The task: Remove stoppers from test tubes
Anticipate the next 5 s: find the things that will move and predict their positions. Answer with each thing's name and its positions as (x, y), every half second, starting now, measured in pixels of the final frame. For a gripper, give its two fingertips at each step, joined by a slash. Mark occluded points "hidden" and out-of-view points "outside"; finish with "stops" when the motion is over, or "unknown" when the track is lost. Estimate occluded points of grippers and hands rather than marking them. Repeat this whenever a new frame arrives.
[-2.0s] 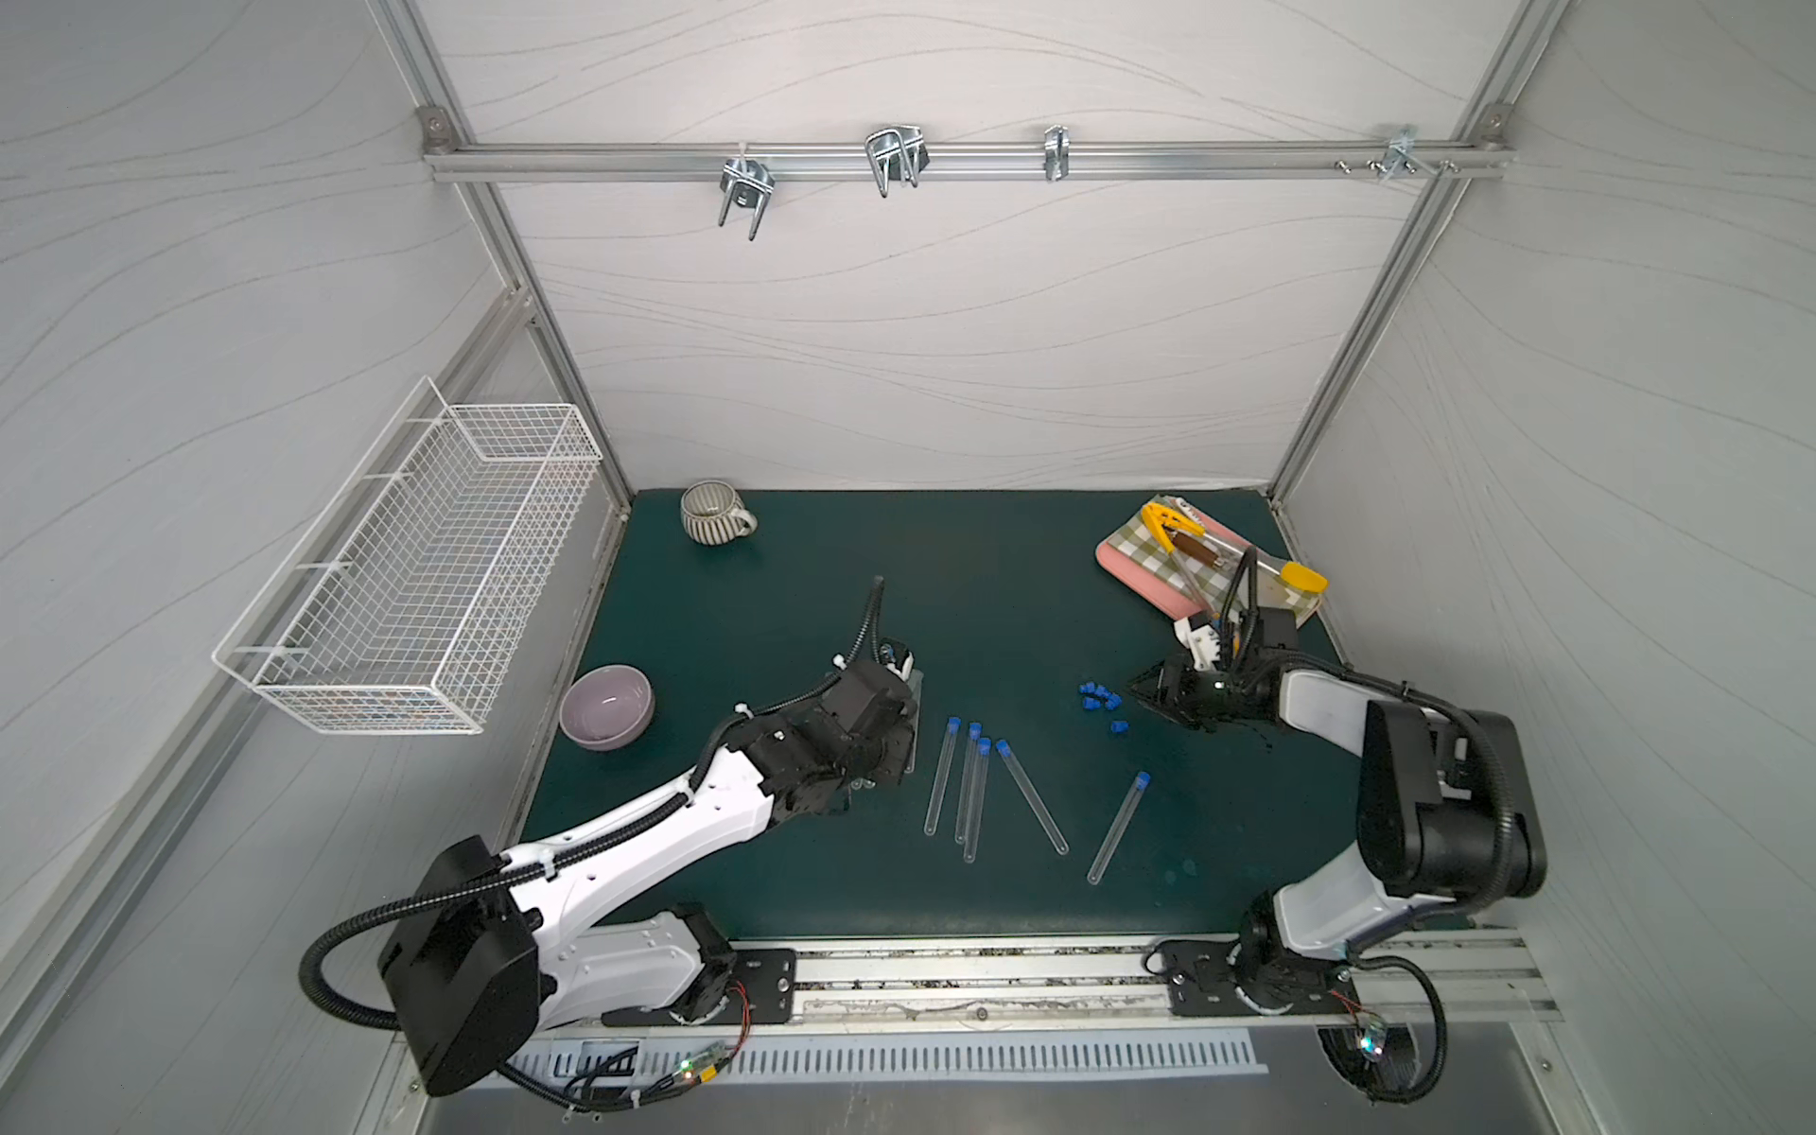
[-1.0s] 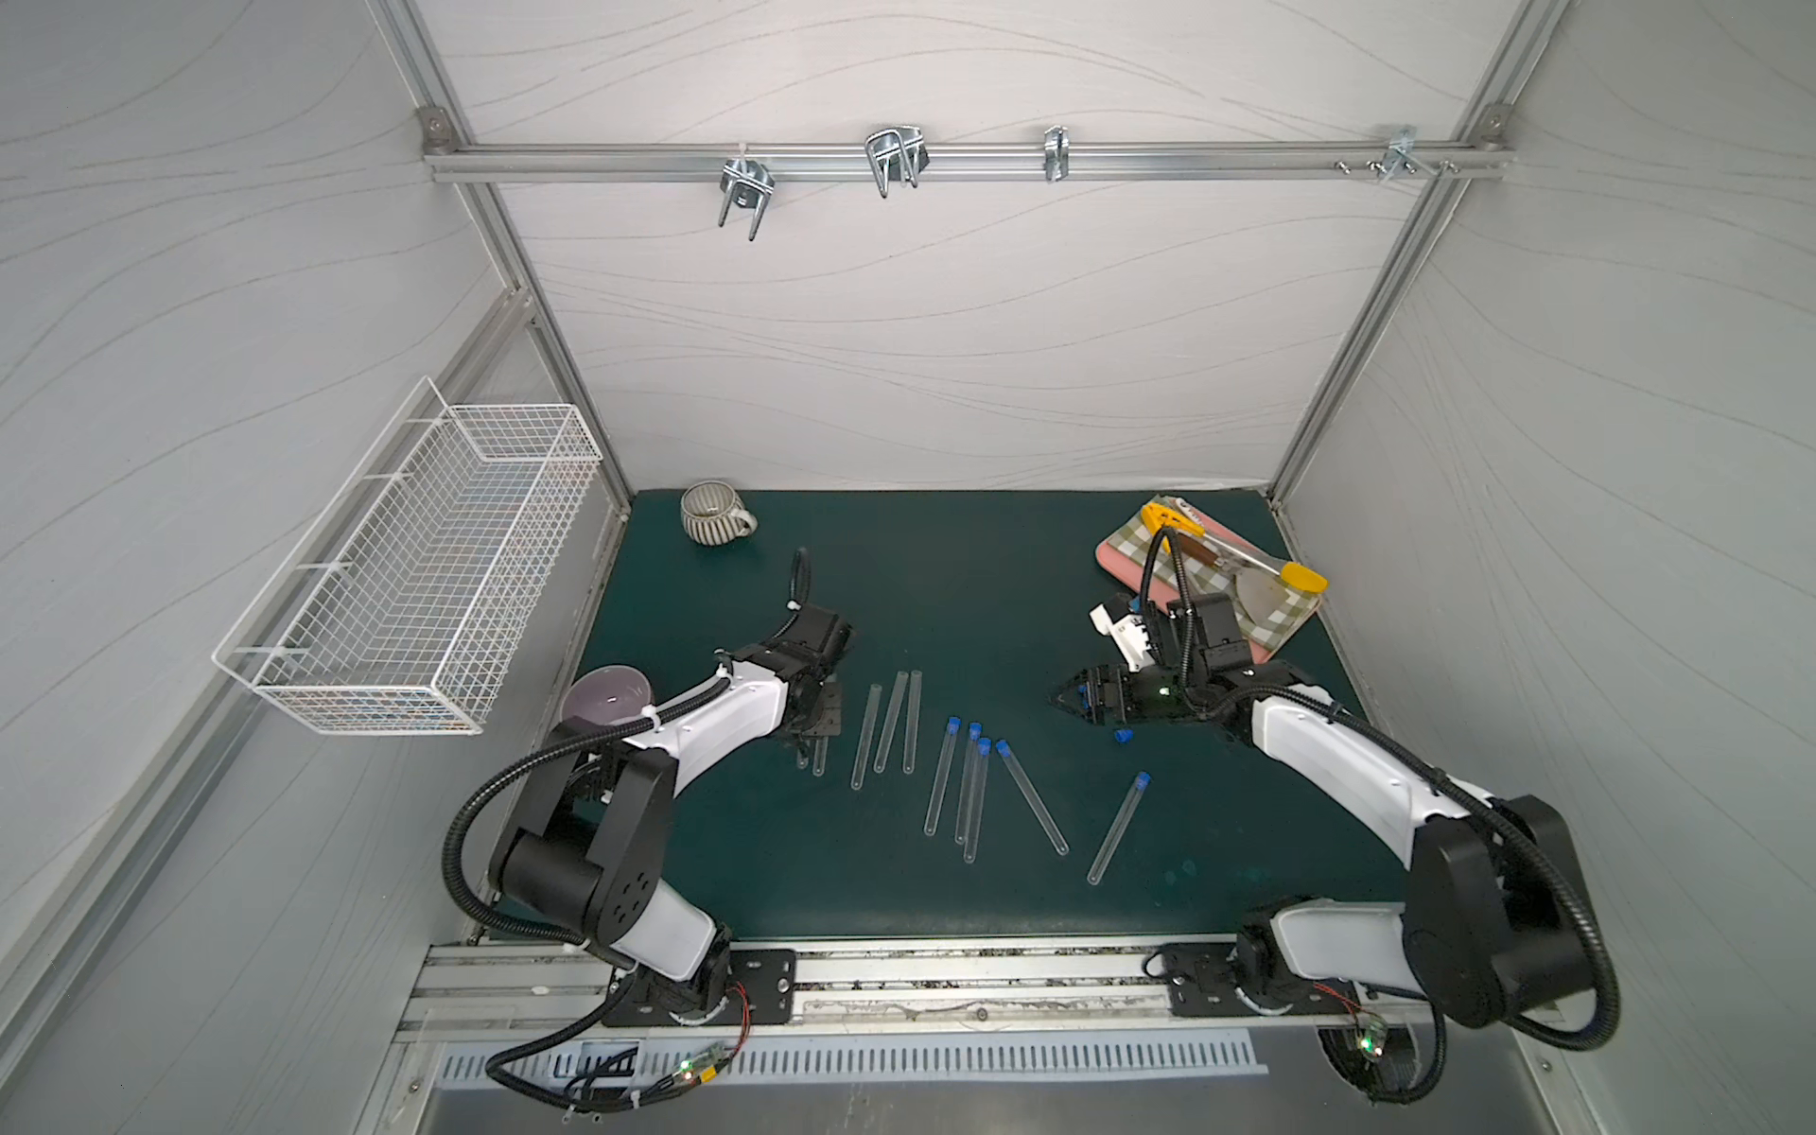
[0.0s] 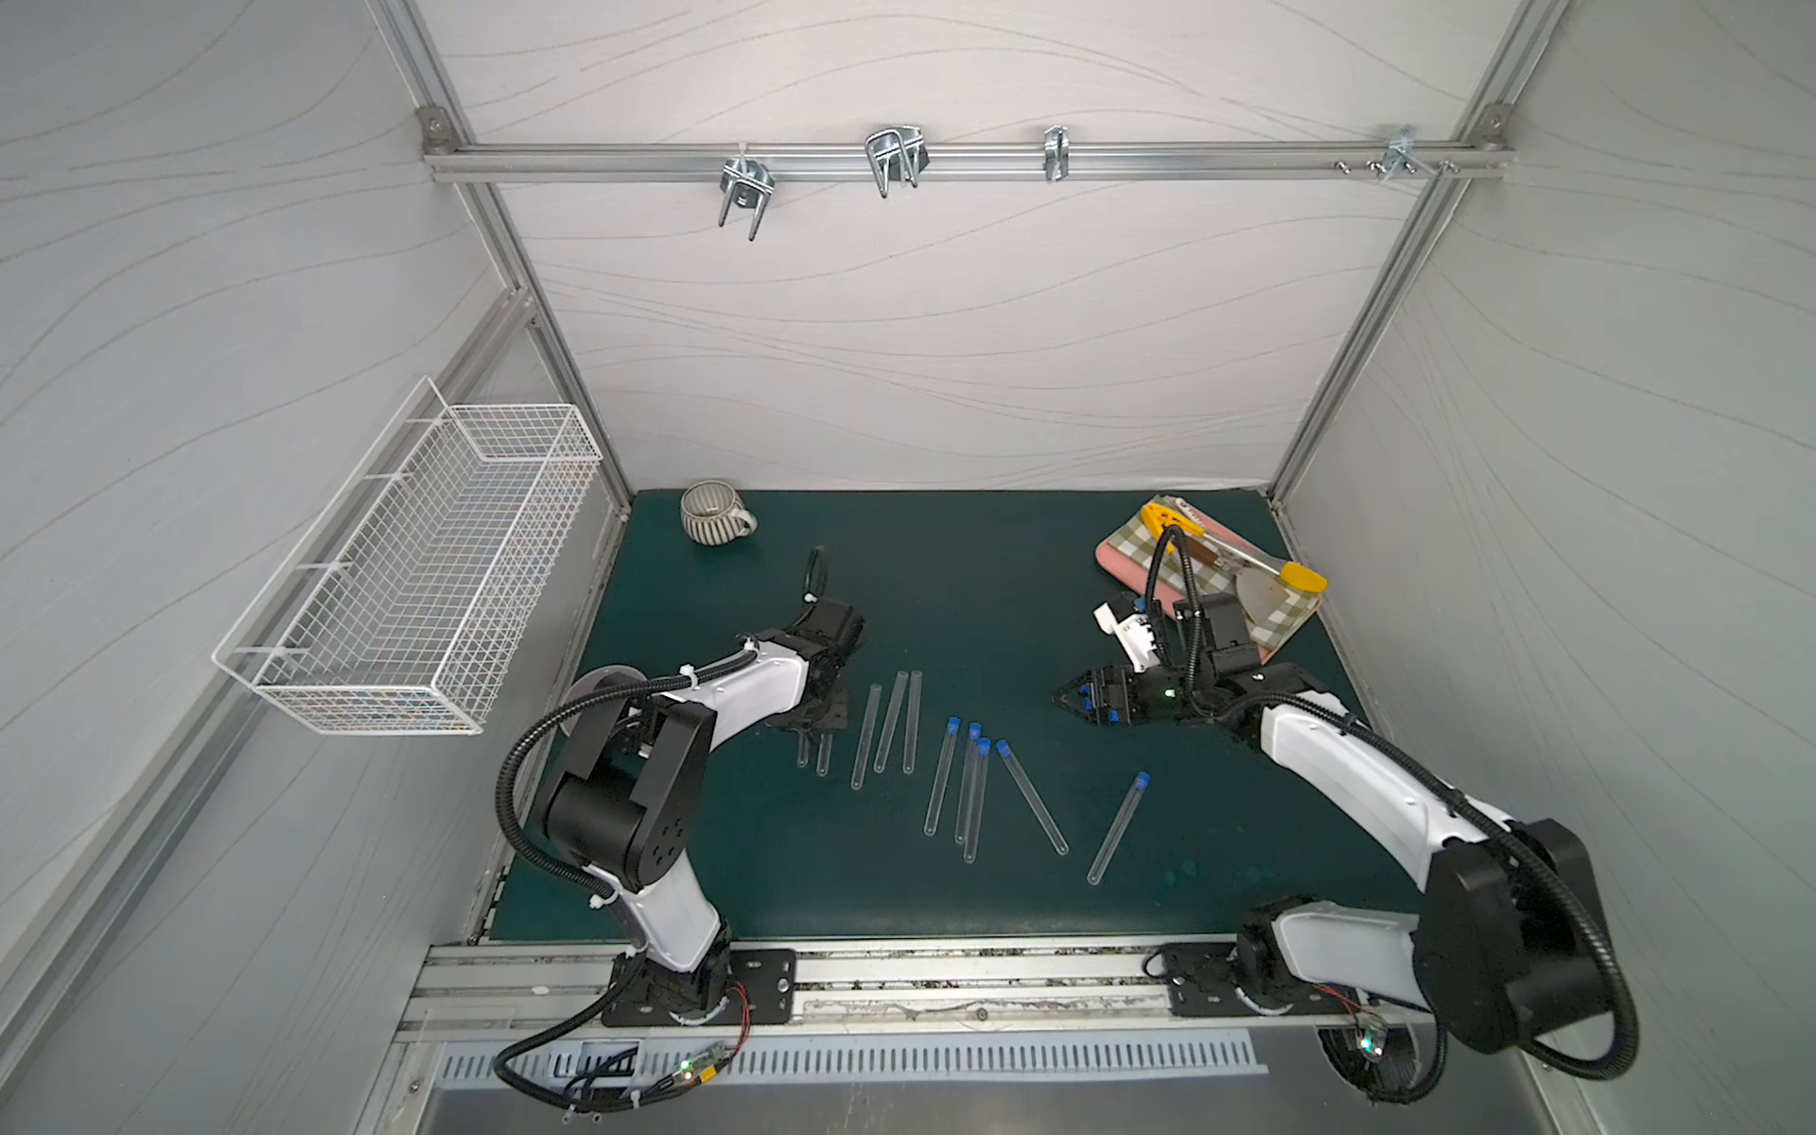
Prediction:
blue stopper: (953, 724) (953, 724) (953, 724) hidden hidden hidden hidden hidden (957, 698) (980, 720) (998, 737)
left gripper: (817, 721)/(840, 724) (863, 701)/(888, 707) (925, 738)/(950, 746) (934, 760)/(959, 769) (934, 767)/(959, 776) (938, 770)/(956, 777) (940, 766)/(952, 771) (933, 733)/(944, 739) (934, 704)/(945, 709) (959, 724)/(969, 732) (976, 740)/(985, 748)
right gripper: (1056, 690)/(1058, 707) (1061, 698)/(1064, 715) (1058, 721)/(1061, 735) (1058, 721)/(1061, 735) (1070, 714)/(1072, 728) (1074, 711)/(1077, 725) (1075, 709)/(1078, 724) (1068, 713)/(1071, 727) (1034, 726)/(1036, 741) (1018, 726)/(1021, 742) (1004, 726)/(1007, 743)

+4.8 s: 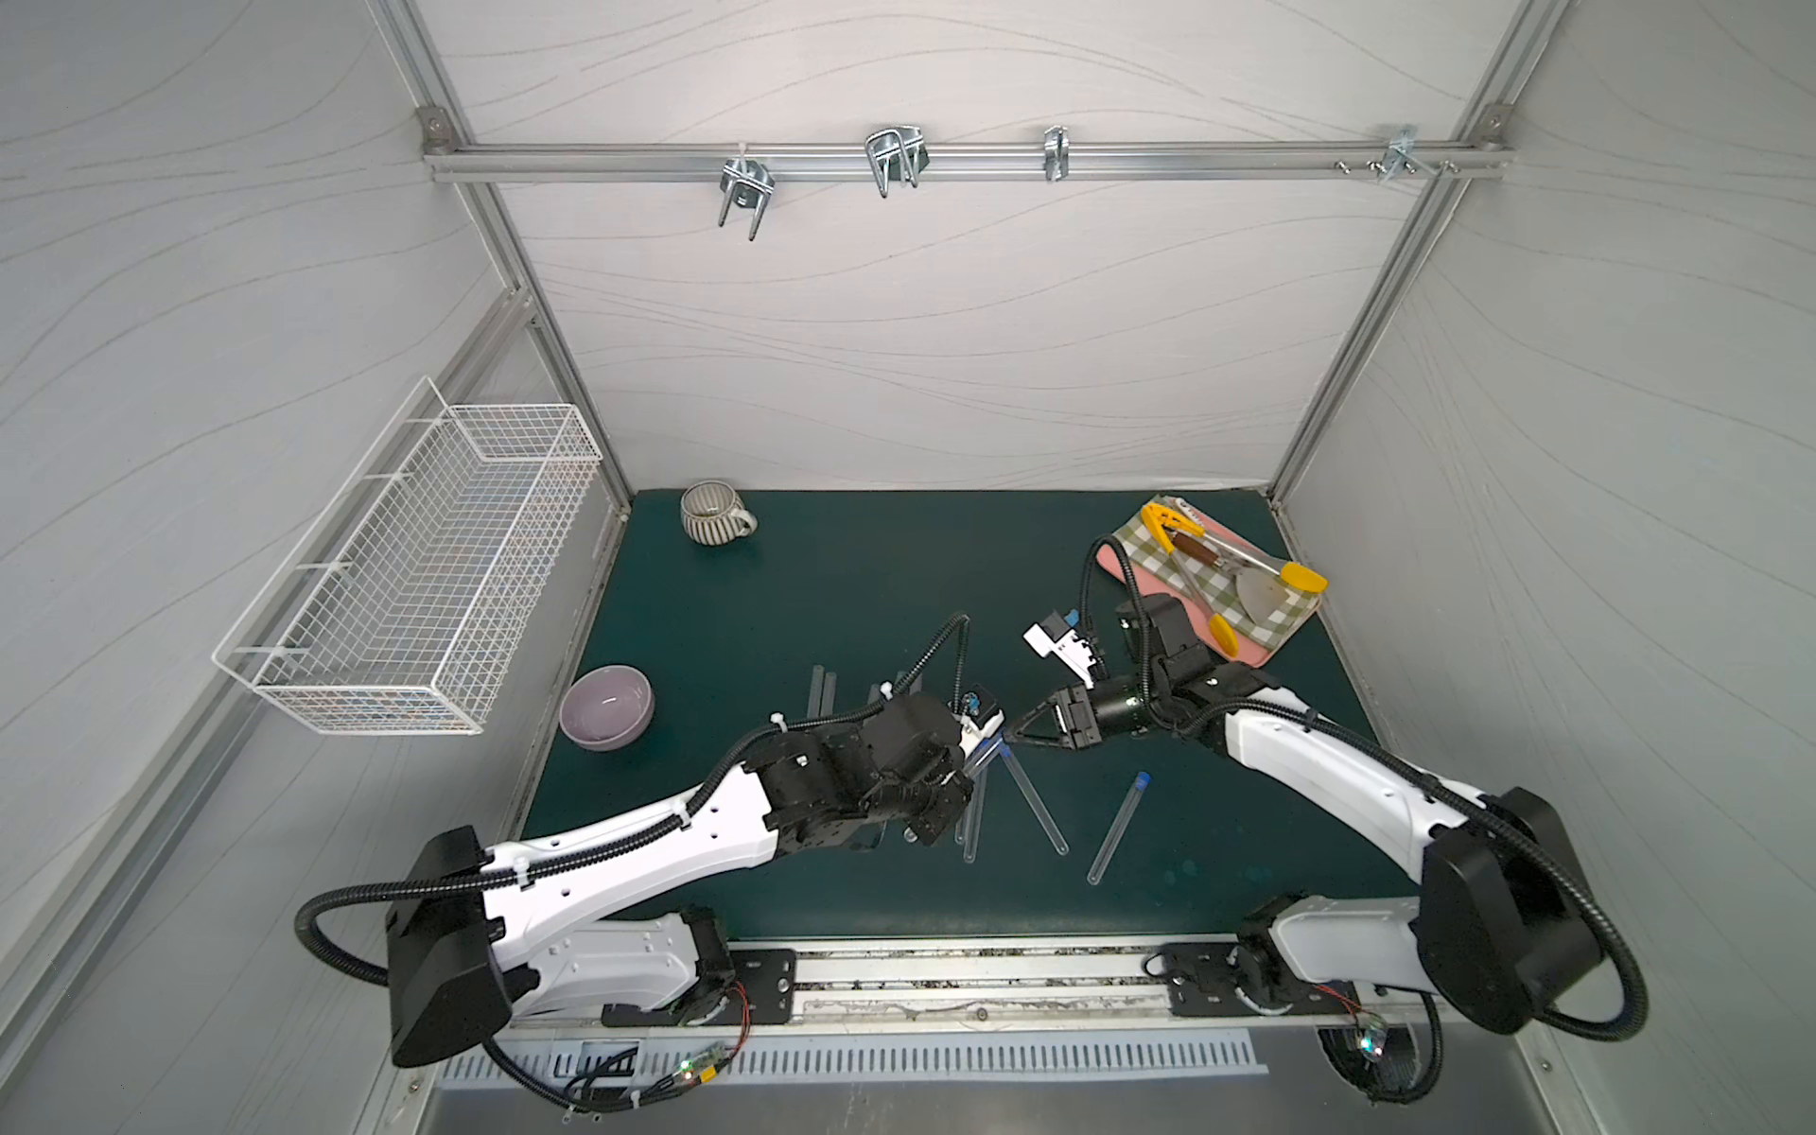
clear test tube: (953, 786) (953, 786) (953, 785) (958, 779) (959, 774) (943, 776) (938, 761) (936, 743) (938, 728) stops
blue stopper: (996, 735) (999, 738) (999, 736) (1008, 728) (1026, 713) (1041, 703) (1052, 713) (1061, 723) (1059, 730) stops
left gripper: (976, 738)/(985, 746) (976, 741)/(985, 749) (976, 739)/(985, 748) (982, 733)/(990, 742) (987, 728)/(995, 736) (970, 734)/(979, 742) (946, 741)/(957, 748) (931, 740)/(942, 746) (936, 725)/(949, 731) stops
right gripper: (1007, 726)/(1010, 743) (1000, 728)/(1003, 743) (1000, 729)/(1002, 741) (1009, 723)/(1009, 731) (1025, 708)/(1025, 717) (1039, 700)/(1039, 709) (1051, 708)/(1053, 717) (1060, 714)/(1064, 726) (1058, 706)/(1064, 723) (1058, 696)/(1064, 713) (1060, 690)/(1066, 707)

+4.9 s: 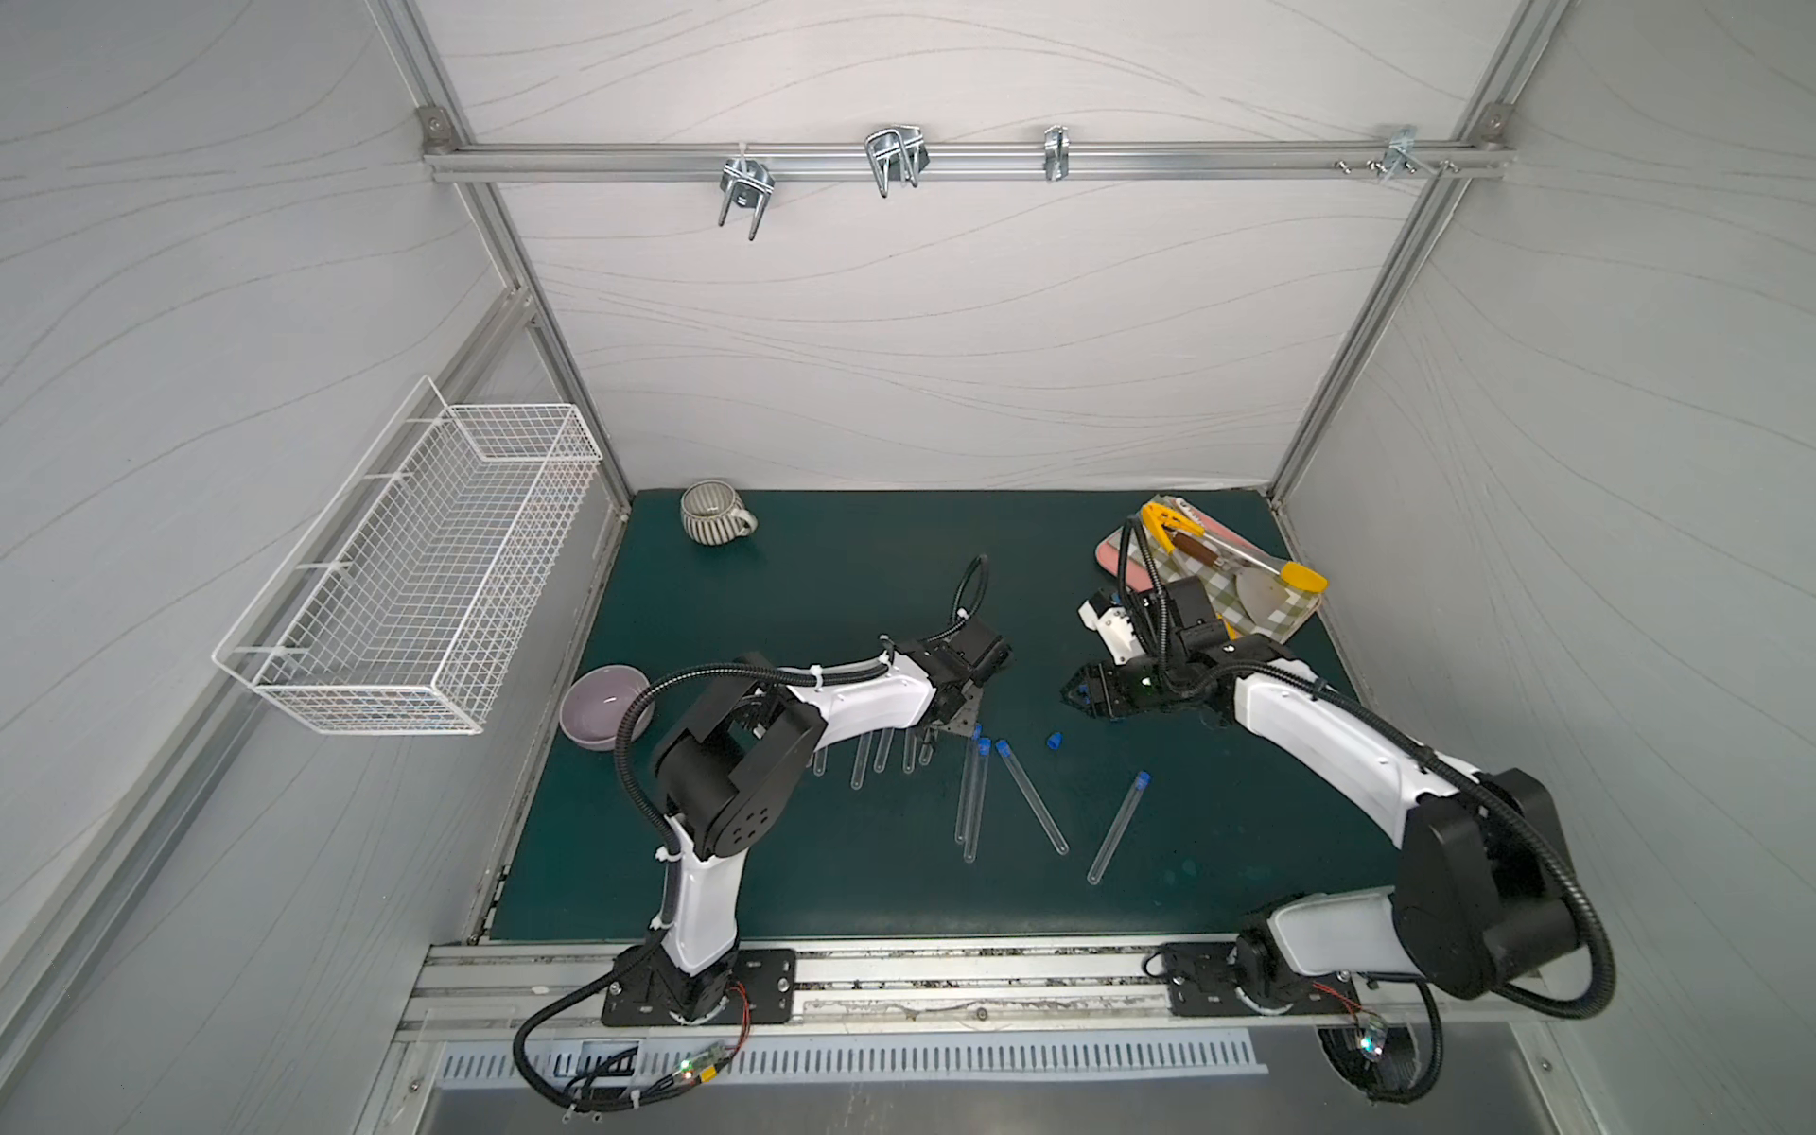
blue stopper: (973, 732) hidden hidden hidden hidden hidden hidden hidden hidden (1009, 749) (1014, 749)
left gripper: (934, 715)/(950, 721) (939, 731)/(959, 738) (945, 747)/(968, 755) (950, 763)/(976, 772) (955, 770)/(976, 777) (959, 777)/(976, 783) (956, 770)/(967, 775) (944, 755)/(955, 761) (963, 748)/(973, 755) (989, 746)/(997, 755) (992, 746)/(1000, 755)
right gripper: (1061, 687)/(1067, 704) (1057, 701)/(1062, 717) (1054, 715)/(1057, 730) (1050, 729)/(1053, 743) (1056, 725)/(1058, 739) (1061, 721)/(1064, 735) (1062, 719)/(1065, 734) (1057, 722)/(1060, 737) (1040, 731)/(1043, 746) (1022, 738)/(1025, 756) (1016, 740)/(1018, 759)

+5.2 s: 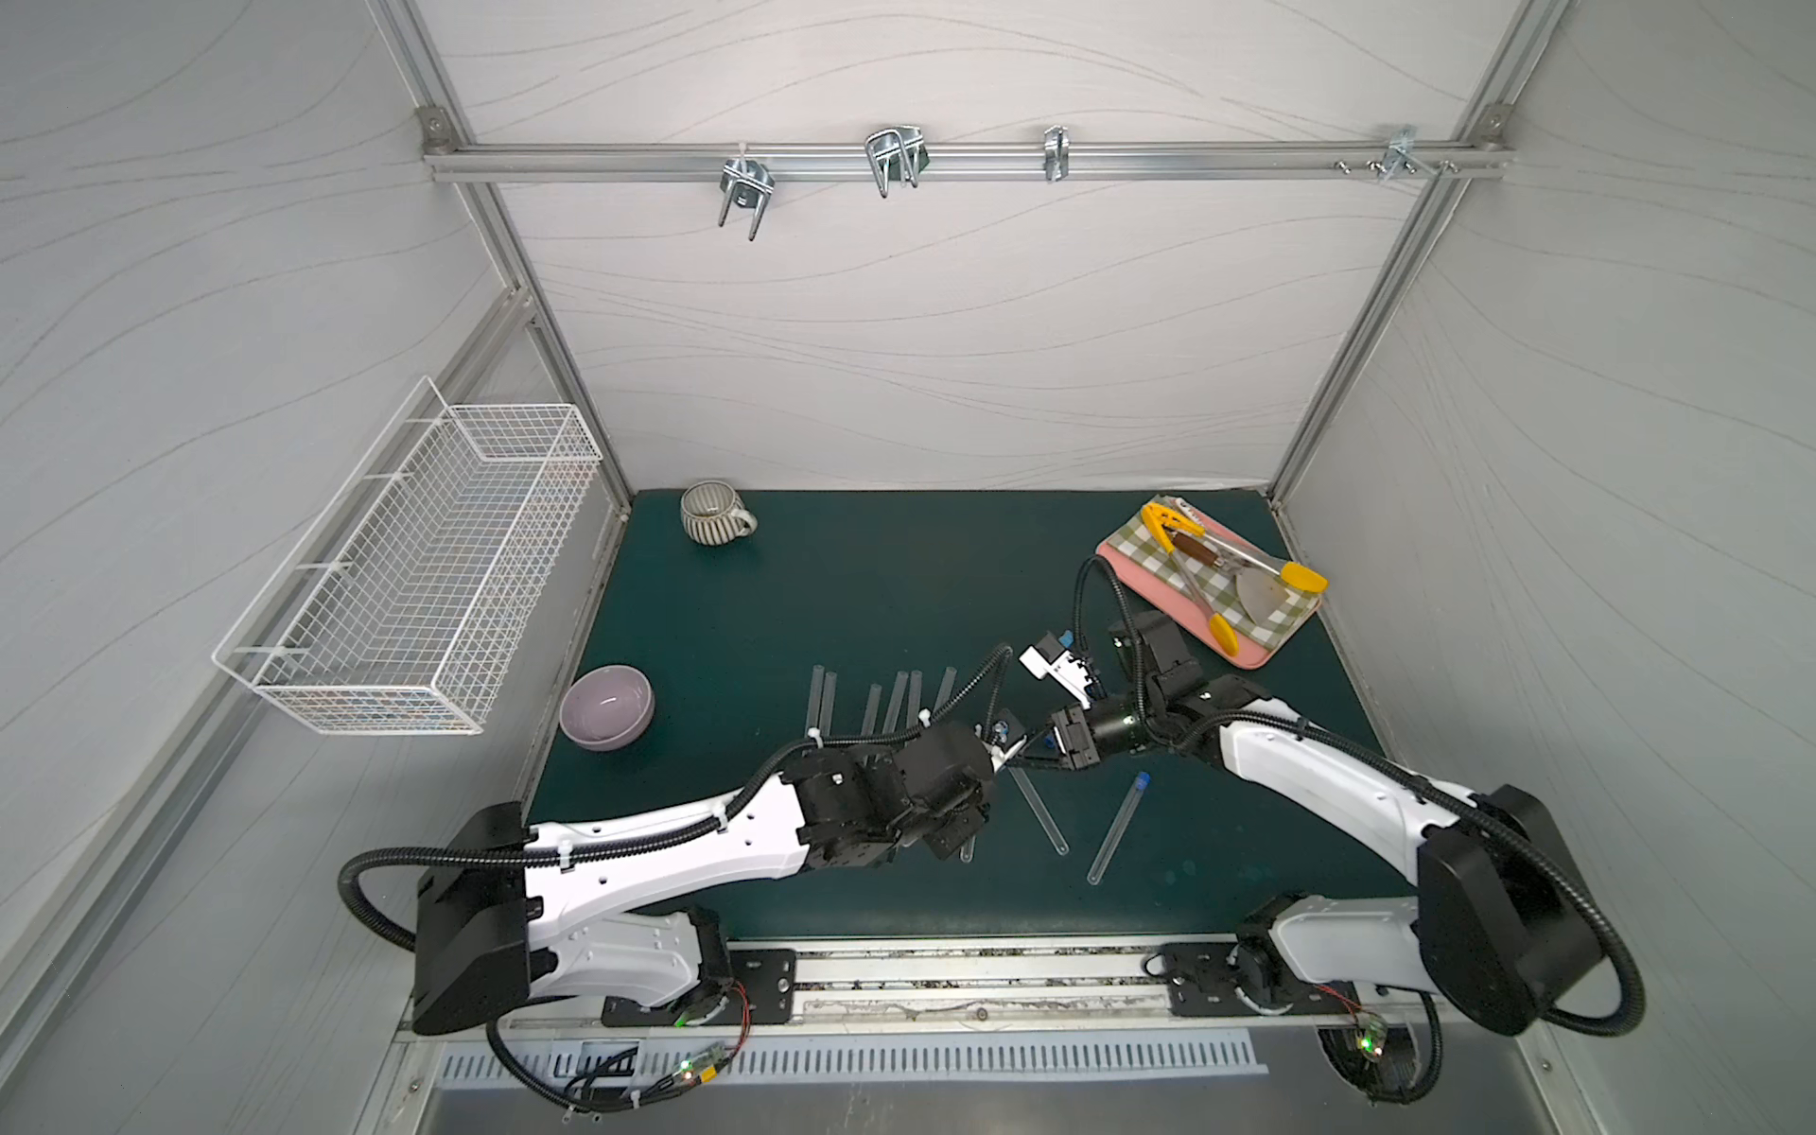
clear test tube: (962, 794) (962, 794) (962, 794) (969, 787) (976, 786) (981, 786) (973, 789) (959, 786) (942, 775) (931, 764) (945, 754)
blue stopper: (1016, 749) (1016, 749) (1016, 749) (1028, 737) (1036, 735) (1044, 733) (1045, 724) (1050, 719) (1063, 722) stops
left gripper: (993, 746)/(1002, 755) (993, 746)/(1002, 755) (993, 746)/(1002, 755) (1001, 739)/(1009, 747) (1008, 740)/(1016, 748) (1012, 741)/(1020, 749) (1006, 744)/(1015, 753) (989, 745)/(998, 752) (961, 741)/(972, 747) (940, 739)/(951, 745) (942, 747)/(953, 753)
right gripper: (1013, 741)/(1016, 760) (1013, 742)/(1016, 759) (1013, 746)/(1016, 755) (1028, 732)/(1030, 740) (1036, 729)/(1039, 738) (1044, 728)/(1046, 736) (1044, 720)/(1046, 728) (1047, 716)/(1050, 725) (1060, 719)/(1063, 727) stops

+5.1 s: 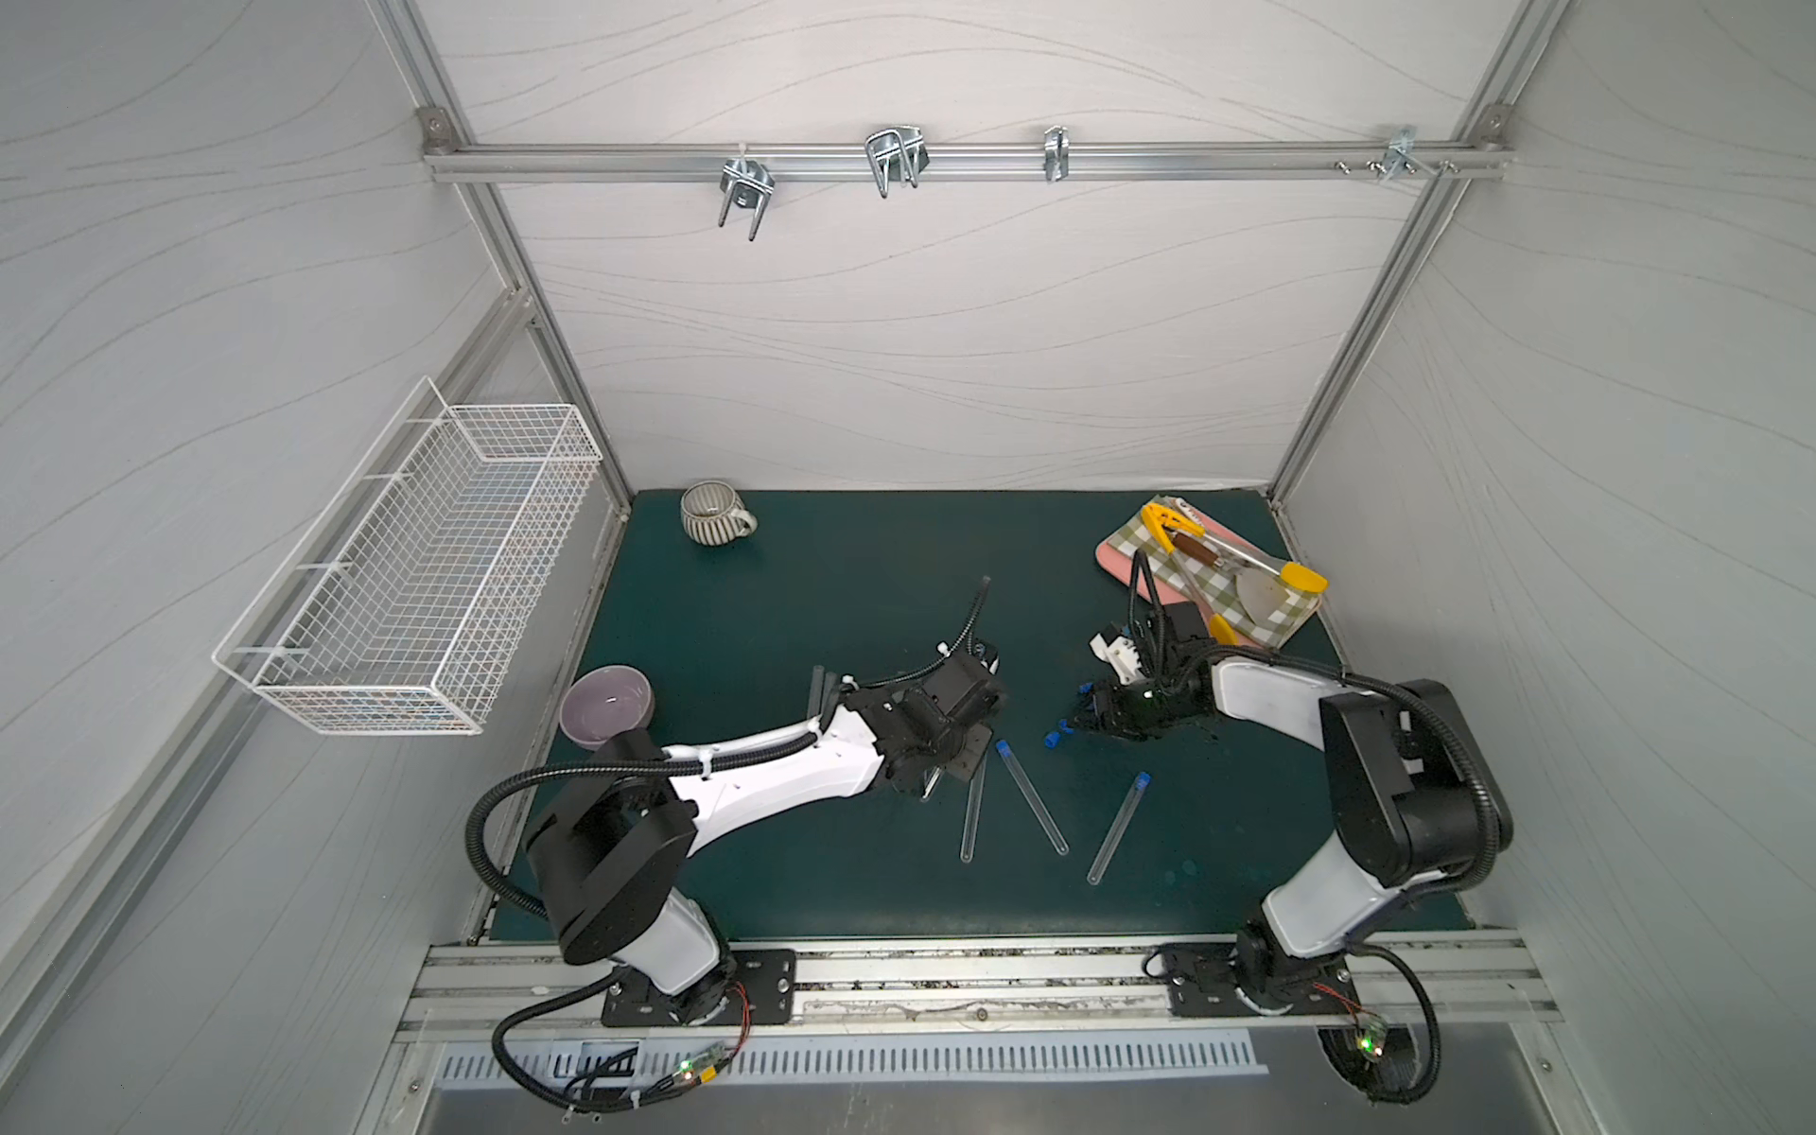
left gripper: (942, 749)/(953, 755) (950, 729)/(962, 735) (958, 720)/(969, 725) (955, 716)/(975, 724) (949, 717)/(974, 726) (955, 741)/(982, 749) (963, 769)/(993, 777) (972, 792)/(1002, 800) (988, 792)/(1016, 801) stops

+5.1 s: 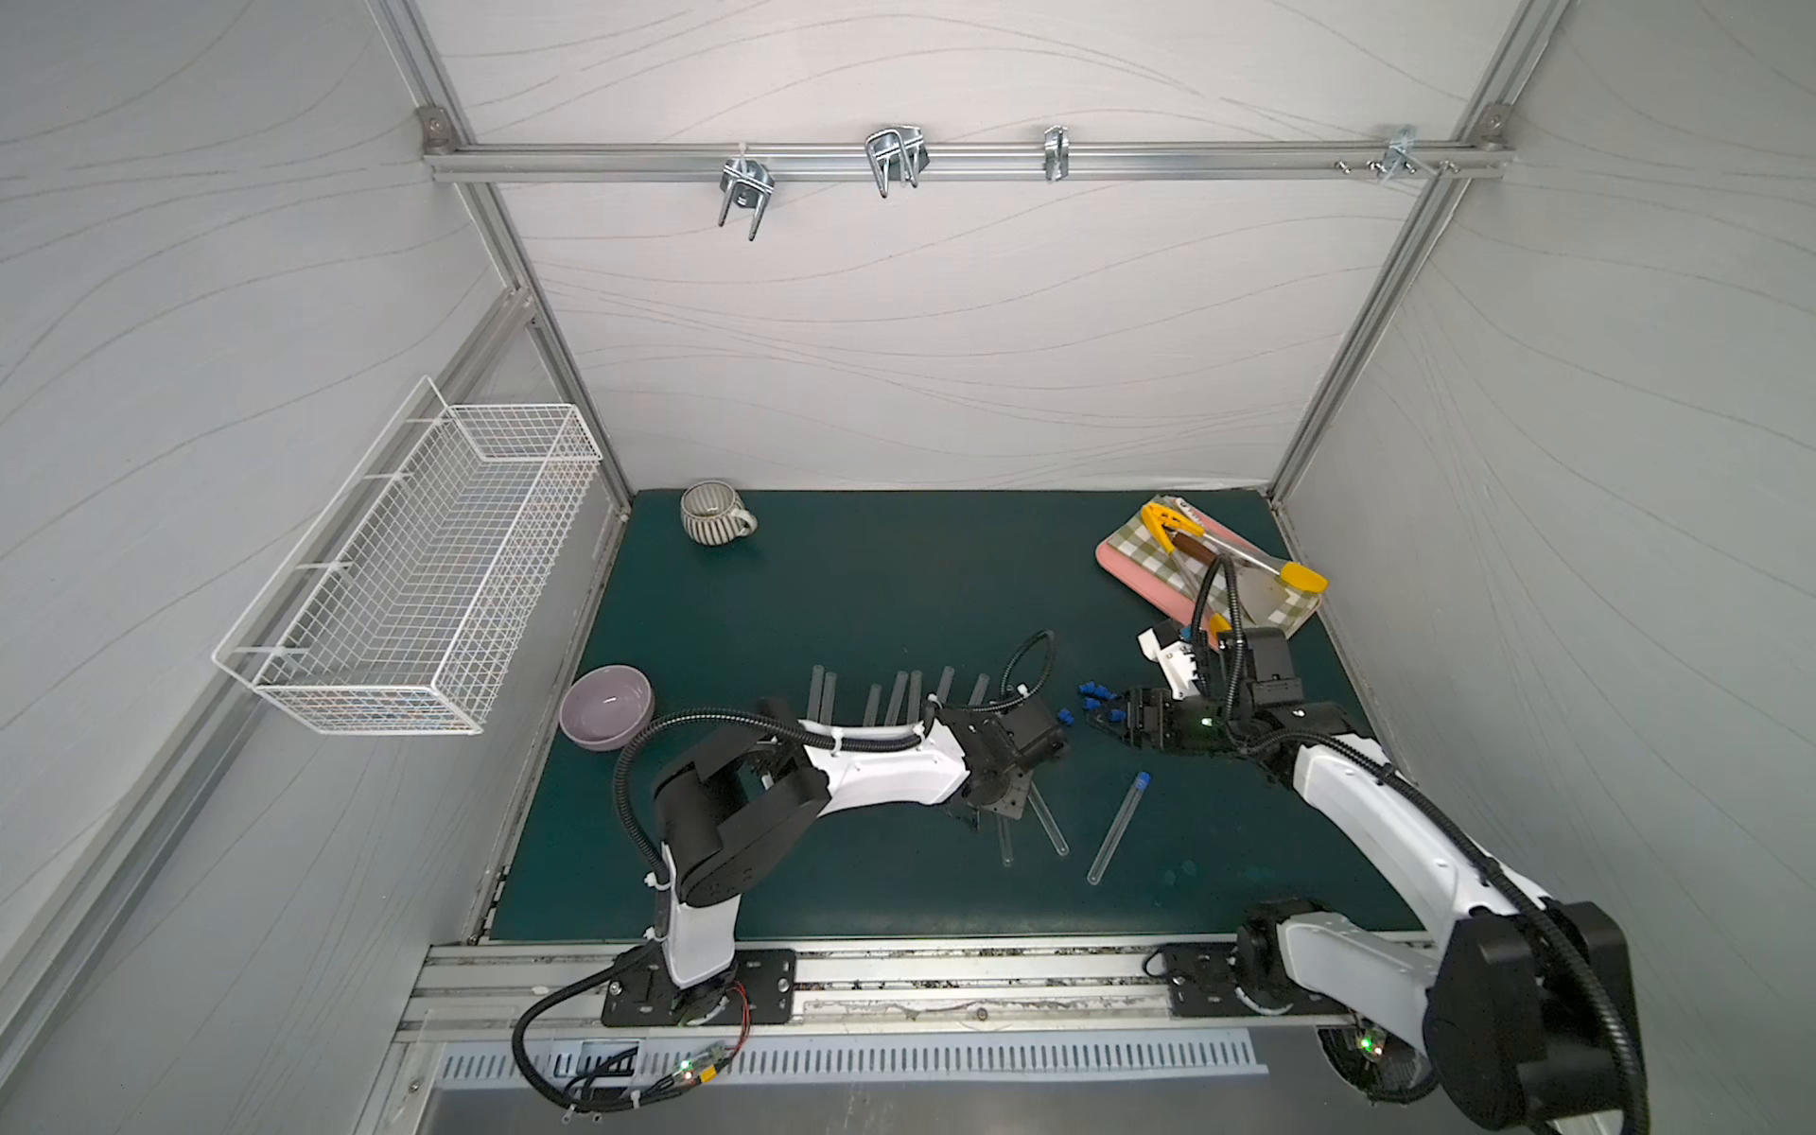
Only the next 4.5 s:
clear test tube: (1002, 809) (993, 807) (983, 802) (960, 788) (942, 796) (955, 805) (956, 806) (956, 804) (961, 798) (968, 792)
blue stopper: hidden hidden hidden hidden (985, 741) (1002, 758) (1004, 760) (1008, 757) (1022, 741) (1039, 724)
left gripper: (987, 794)/(1016, 803) (987, 794)/(1005, 801) (982, 791)/(994, 797) (961, 771)/(972, 777) (962, 746)/(971, 754) (979, 759)/(988, 767) (982, 760)/(990, 769) (982, 759)/(990, 767) (988, 752)/(996, 760) (996, 743)/(1004, 752)
right gripper: (1095, 715)/(1098, 732) (1097, 713)/(1100, 730) (1096, 713)/(1099, 730) (1074, 722)/(1077, 739) (1022, 742)/(1025, 759) (1009, 751)/(1012, 768) (1005, 756)/(1008, 769) (1008, 754)/(1011, 764) (1021, 739)/(1024, 747) (1036, 721)/(1039, 729)

